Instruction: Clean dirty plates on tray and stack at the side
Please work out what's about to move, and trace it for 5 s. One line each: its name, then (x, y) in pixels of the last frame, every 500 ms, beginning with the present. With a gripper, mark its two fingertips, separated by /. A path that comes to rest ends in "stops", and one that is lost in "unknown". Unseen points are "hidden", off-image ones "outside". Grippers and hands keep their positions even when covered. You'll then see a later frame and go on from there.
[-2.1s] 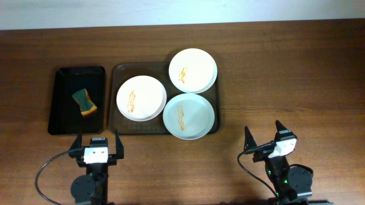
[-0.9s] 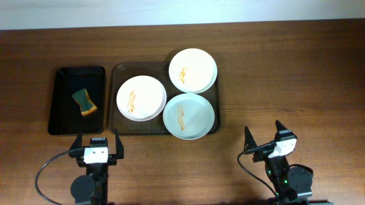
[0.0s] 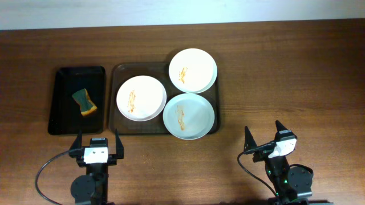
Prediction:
robot's left gripper: (82, 131)/(114, 130) (83, 131)/(115, 130) (87, 127)/(119, 128) (81, 122)/(116, 124) (79, 103)/(114, 107) (101, 88)/(127, 91) (99, 92)/(124, 88) (65, 87)/(95, 77) (65, 89)/(95, 78) (66, 93)/(96, 81) (71, 98)/(99, 87)
robot's right gripper: (247, 127)/(276, 121) (247, 127)/(276, 121) (247, 127)/(275, 121) (245, 127)/(274, 116) (240, 109)/(268, 97) (229, 93)/(254, 84) (185, 74)/(202, 71) (164, 85)/(173, 84) (162, 91)/(167, 92) (160, 93)/(162, 93) (160, 98)/(160, 98)

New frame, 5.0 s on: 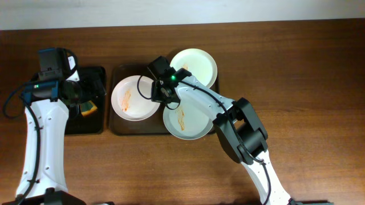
green and yellow sponge: (84, 102) (84, 102) (86, 103) (85, 100) (94, 95) (122, 96) (135, 94) (135, 97) (138, 100) (139, 98) (137, 93)
robot's left gripper: (71, 98)/(99, 87) (67, 99)/(86, 87) (80, 107)/(93, 98) (88, 104)/(88, 104) (91, 88)/(91, 88) (119, 101)/(119, 101) (136, 94)/(136, 94) (140, 110)/(140, 110) (125, 111)/(125, 111) (126, 102)/(126, 102) (138, 95)/(138, 95)

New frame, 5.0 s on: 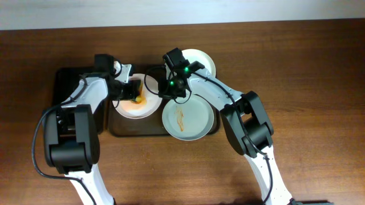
green and yellow sponge: (137, 93) (143, 101) (133, 95) (128, 80) (118, 62) (116, 70) (127, 86) stops
pale pink plate: (137, 96) (136, 101) (135, 99) (134, 100) (144, 93) (164, 70) (168, 52) (186, 68) (240, 86) (247, 93) (247, 93)
light blue plate: (188, 117) (188, 117) (188, 117) (186, 117) (186, 117) (186, 117) (186, 117) (186, 117) (186, 117) (186, 117) (180, 120)
robot's left gripper: (138, 95)/(138, 95) (145, 102)/(145, 102) (133, 98)/(133, 98) (137, 98)/(137, 98) (118, 65)/(118, 65) (115, 74)/(115, 74) (128, 87)/(128, 87) stops
robot's right gripper: (160, 96)/(160, 96) (159, 97)/(159, 97) (154, 99)/(158, 99) (156, 99)/(156, 99) (166, 85)/(167, 85) (185, 67)/(185, 67) (189, 58)/(189, 58) (206, 70)/(206, 70) (271, 103)/(271, 103) (235, 92)/(248, 95) (207, 115)/(213, 115)

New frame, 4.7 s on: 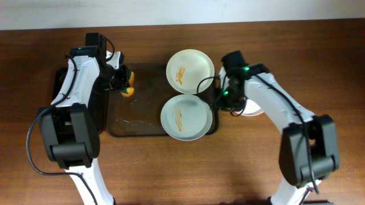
green and yellow sponge: (128, 84) (128, 84) (127, 85) (128, 93) (137, 107) (128, 103) (141, 113) (136, 102) (144, 85) (139, 91) (129, 105)
light blue plate: (186, 117) (176, 122) (156, 113) (144, 106) (143, 109) (143, 101) (142, 104) (143, 99) (142, 98) (138, 110) (136, 116)
robot's left gripper: (128, 86)/(128, 86) (128, 86)/(128, 86) (116, 86)/(116, 86) (129, 95)/(129, 95) (139, 110)/(139, 110) (124, 104)/(124, 104) (154, 105)/(154, 105) (123, 109)/(123, 109) (147, 80)/(147, 80) (135, 93)/(135, 93) (131, 107)/(131, 107)
robot's right gripper: (211, 109)/(223, 109) (200, 119)/(200, 119) (170, 112)/(170, 112) (167, 106)/(170, 107) (167, 109)/(167, 109) (165, 109)/(165, 109) (167, 108)/(167, 108) (164, 109)/(164, 109) (165, 107)/(166, 107) (164, 108)/(164, 108) (161, 109)/(161, 109)

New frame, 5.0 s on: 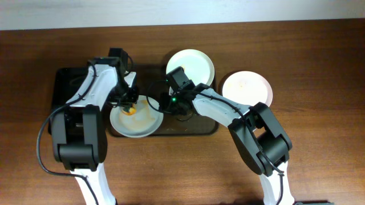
green and yellow sponge: (129, 105) (128, 110) (127, 108) (126, 104) (128, 102) (130, 101) (129, 98) (128, 90) (127, 81) (126, 76) (127, 75)
light blue plate: (136, 116) (138, 110) (138, 109) (138, 108) (136, 108) (134, 107) (133, 106) hidden hidden hidden (177, 74)
robot's left gripper: (131, 107)/(131, 107) (128, 106)/(128, 106) (141, 95)/(141, 95) (120, 100)/(120, 100) (144, 97)/(144, 97) (129, 103)/(129, 103) (129, 99)/(129, 99) (118, 70)/(118, 70) (123, 80)/(123, 80) (127, 77)/(127, 77) (127, 77)/(127, 77)
robot's right gripper: (161, 109)/(161, 109) (163, 106)/(163, 106) (165, 105)/(165, 105) (162, 106)/(162, 106) (163, 105)/(163, 105) (159, 107)/(162, 107) (157, 108)/(157, 108) (165, 111)/(165, 111) (203, 94)/(204, 94) (195, 85)/(195, 85) (200, 79)/(200, 79)

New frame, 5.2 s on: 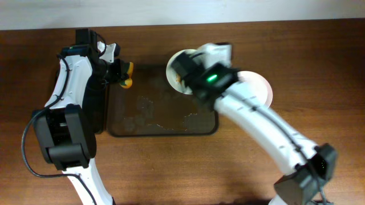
green and yellow sponge: (127, 75) (127, 75) (127, 75) (127, 75) (127, 75) (127, 75) (133, 76) (140, 82) (148, 87) (151, 94) (139, 103)
light blue plate: (209, 65) (255, 79) (247, 93) stops
cream white plate: (190, 71) (190, 71) (188, 73) (182, 79) (172, 100) (172, 100) (154, 92) (153, 90) (153, 88) (151, 88) (147, 99)
robot's left gripper: (127, 77)/(127, 77) (127, 77)/(127, 77) (127, 77)/(127, 77) (127, 77)/(127, 77) (127, 77)/(127, 77) (127, 77)/(127, 77) (133, 78)/(133, 78) (133, 88)/(133, 88) (141, 89)/(141, 89) (154, 84)/(154, 84) (137, 104)/(137, 104)
robot's right gripper: (232, 75)/(232, 75) (275, 93)/(275, 93) (221, 70)/(234, 75) (205, 87)/(206, 88) (189, 109)/(202, 110) (193, 98)/(199, 96) (178, 94)/(178, 95) (174, 92)/(174, 92) (174, 92)/(174, 92) (174, 92)/(174, 92) (169, 96)/(169, 96)

